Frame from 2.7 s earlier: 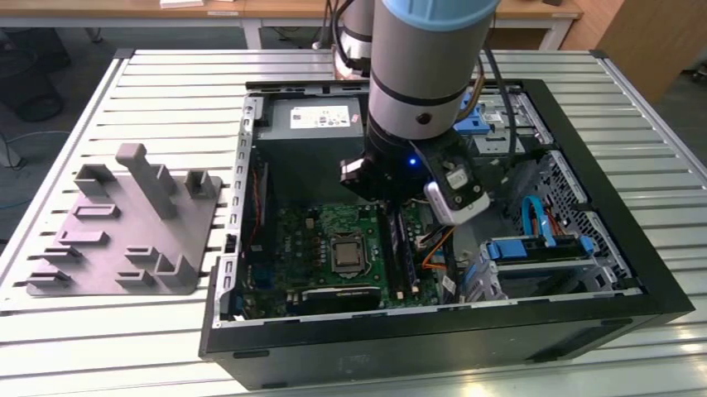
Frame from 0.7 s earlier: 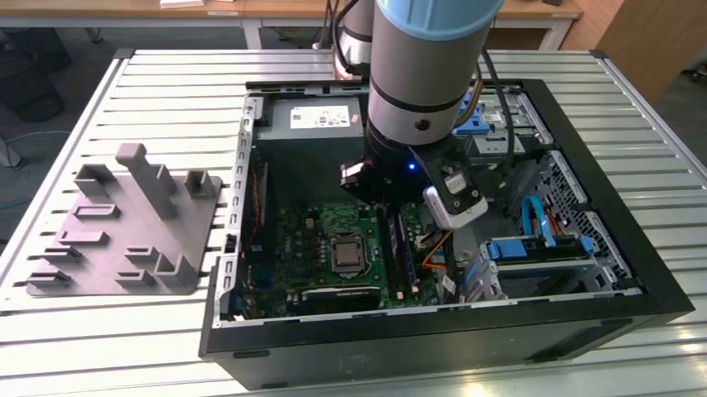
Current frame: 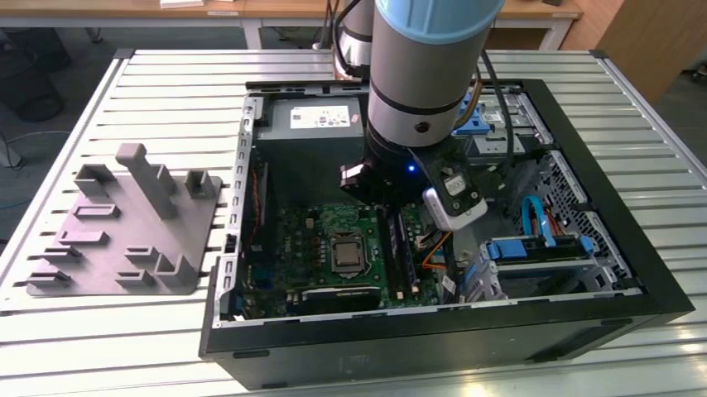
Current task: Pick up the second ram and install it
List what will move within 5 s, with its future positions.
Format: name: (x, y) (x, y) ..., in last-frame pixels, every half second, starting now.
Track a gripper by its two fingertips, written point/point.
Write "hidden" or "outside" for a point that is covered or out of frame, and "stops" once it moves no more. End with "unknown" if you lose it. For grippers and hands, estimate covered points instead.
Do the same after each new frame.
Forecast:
RAM stick: (393, 216) (393, 217) (393, 218) (393, 218) (393, 219) (392, 220) (392, 221) (392, 221) (391, 223) (390, 226) (390, 230)
gripper: (394, 216)/(391, 216) (394, 217)/(391, 217) (393, 218)/(391, 218) (393, 218)/(390, 218) (393, 219)/(390, 219) (393, 220)/(390, 220) (393, 220)/(390, 220) (393, 221)/(390, 221) (392, 223)/(389, 223) (390, 226)/(387, 226) (390, 231)/(387, 231)

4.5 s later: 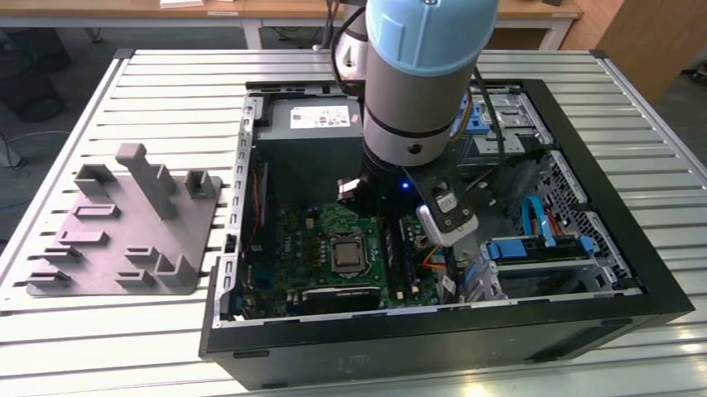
RAM stick: (390, 226) (390, 230) (390, 234) (390, 236) (390, 237) (390, 238) (390, 238) stops
gripper: (390, 226)/(387, 226) (390, 231)/(387, 231) (390, 236)/(387, 237) (390, 239)/(387, 239) (390, 239)/(387, 239) (390, 240)/(387, 240) (390, 240)/(387, 240) (390, 242)/(387, 242) stops

